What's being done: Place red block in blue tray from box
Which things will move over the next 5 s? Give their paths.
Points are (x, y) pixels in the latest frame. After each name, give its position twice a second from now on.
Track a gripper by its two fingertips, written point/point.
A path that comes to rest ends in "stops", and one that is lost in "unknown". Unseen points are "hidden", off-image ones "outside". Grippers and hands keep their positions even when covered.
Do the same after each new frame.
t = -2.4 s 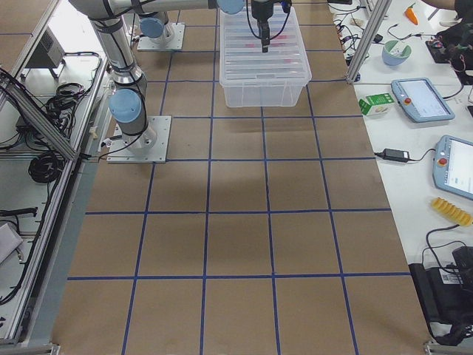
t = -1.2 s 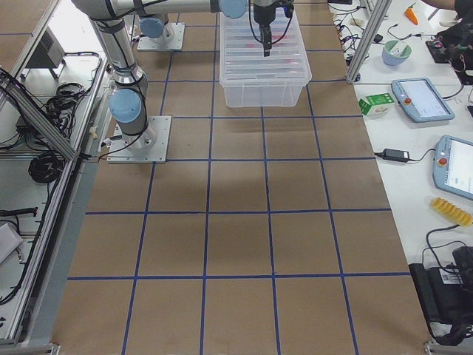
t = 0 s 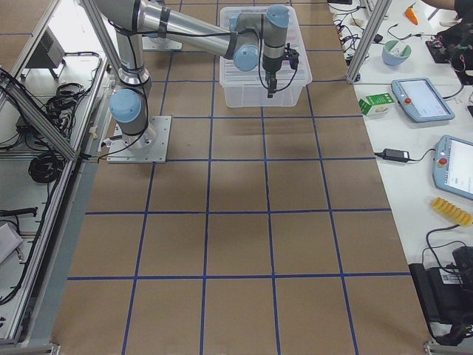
clear plastic box lid: (262, 44) (263, 54) (265, 64) (266, 69) stops
black robot gripper: (270, 98)/(270, 94) (272, 110)/(272, 106) (275, 123)/(275, 119) (276, 122)/(276, 117) (276, 107)/(276, 103) (276, 92)/(276, 88) (265, 68)/(265, 65) (258, 53)/(258, 50) stops

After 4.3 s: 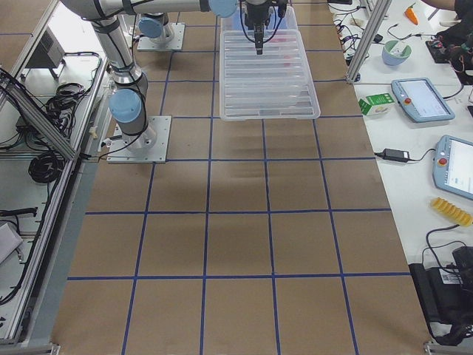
clear plastic box lid: (266, 72) (266, 72) (266, 72) (266, 72) (266, 72) (266, 72) (266, 72) (266, 72) (266, 70) (264, 62) (263, 53)
black robot gripper: (259, 54)/(259, 51) (259, 54)/(259, 51) (260, 55)/(260, 52) (265, 63)/(265, 60) (269, 76)/(269, 72) (271, 101)/(271, 96) (267, 130)/(267, 124) (266, 138)/(266, 133) (265, 141)/(265, 137) (266, 129)/(266, 124) (266, 116)/(266, 112)

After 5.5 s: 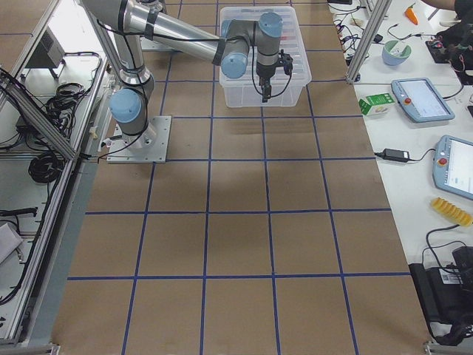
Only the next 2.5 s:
black robot gripper: (265, 102)/(265, 98) (263, 83)/(263, 80) (262, 64)/(262, 61) (261, 55)/(261, 52) stops

